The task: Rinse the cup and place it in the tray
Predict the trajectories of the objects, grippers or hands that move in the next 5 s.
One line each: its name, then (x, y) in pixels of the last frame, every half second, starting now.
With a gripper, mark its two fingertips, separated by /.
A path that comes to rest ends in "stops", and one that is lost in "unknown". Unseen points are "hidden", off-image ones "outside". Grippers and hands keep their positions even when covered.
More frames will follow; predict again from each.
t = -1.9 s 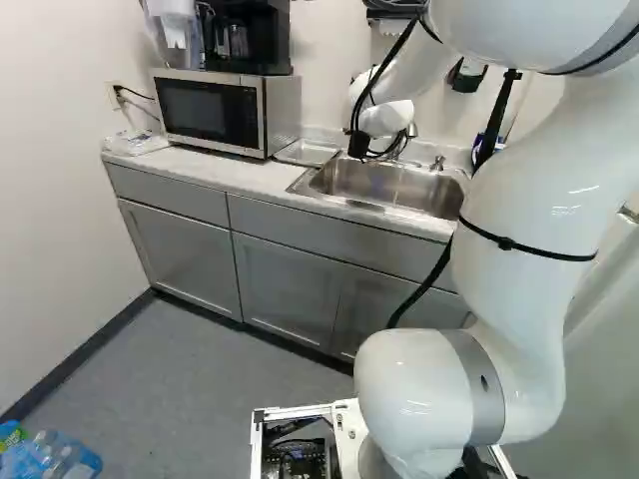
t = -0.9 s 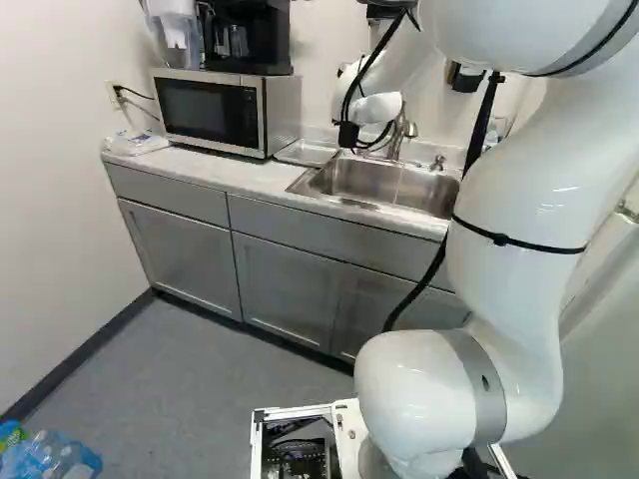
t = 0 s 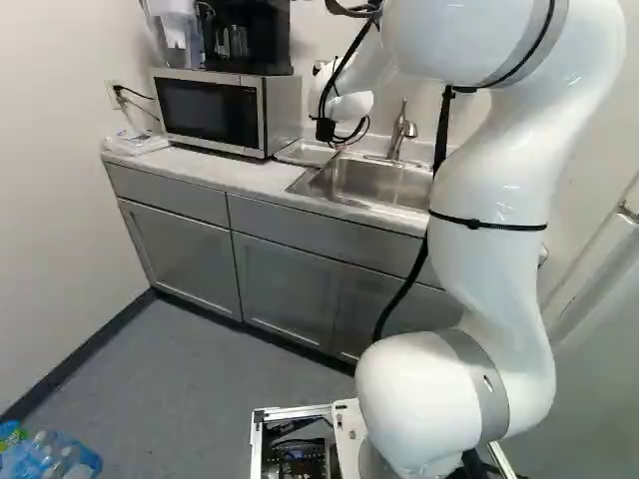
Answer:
dark blue cup: (326, 121) (315, 121) (308, 125) (307, 133) (307, 139) stops
black two-finger gripper: (316, 113)/(337, 115) (305, 113)/(326, 115) (298, 117)/(319, 119) (297, 125)/(318, 127) (294, 131)/(320, 133) (289, 131)/(324, 134) (288, 126)/(326, 128) (288, 120)/(328, 123) (288, 111)/(329, 114) (296, 102)/(337, 105) (309, 95)/(352, 99)

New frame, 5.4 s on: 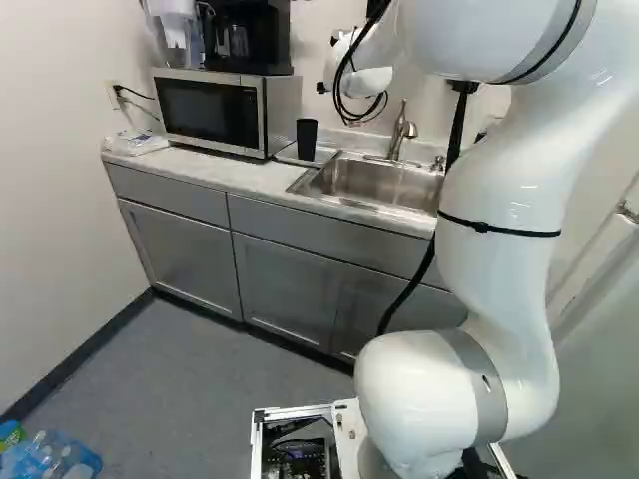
black two-finger gripper: (321, 90)/(364, 94) (335, 86)/(379, 90) (349, 82)/(394, 87) (359, 79)/(405, 84) (363, 77)/(408, 82) (365, 78)/(409, 83) (367, 79)/(409, 84) (367, 81)/(409, 86) (366, 85)/(408, 90) (366, 88)/(408, 93) (365, 91)/(407, 96)

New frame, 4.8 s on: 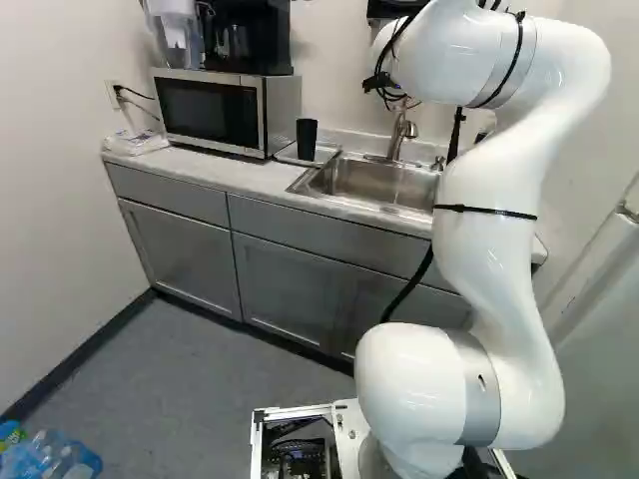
black two-finger gripper: (365, 90)/(407, 95) (365, 92)/(407, 97) (364, 94)/(407, 99) (363, 93)/(407, 99) (362, 93)/(406, 99) (360, 101)/(405, 108) (358, 112)/(403, 119) (361, 122)/(406, 129) (371, 131)/(418, 139) (381, 140)/(430, 148) (381, 140)/(430, 148)

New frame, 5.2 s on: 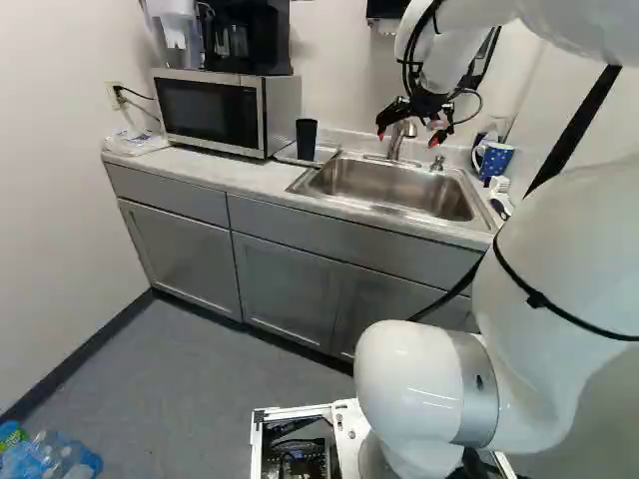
dark blue cup: (307, 140) (310, 139) (308, 138) (296, 135) (290, 133) (294, 132) (302, 130) (310, 129) stops
black two-finger gripper: (381, 140)/(430, 148) (381, 140)/(430, 148) (381, 140)/(430, 148) (381, 140)/(430, 148) (381, 140)/(430, 148) (381, 140)/(430, 148) (381, 140)/(430, 148) (381, 140)/(430, 148) (381, 140)/(430, 148) (378, 145)/(426, 152) (374, 150)/(422, 157)

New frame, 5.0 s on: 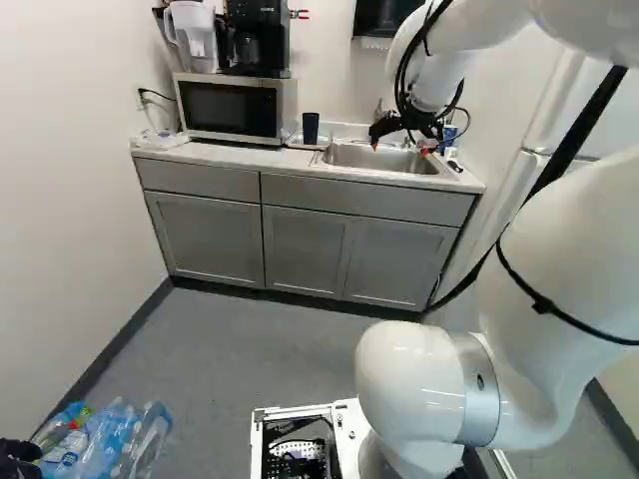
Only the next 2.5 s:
black two-finger gripper: (374, 150)/(422, 157) (365, 158)/(414, 165) (354, 172)/(404, 178) (343, 187)/(394, 193) (334, 202)/(386, 208) (329, 213)/(382, 219)

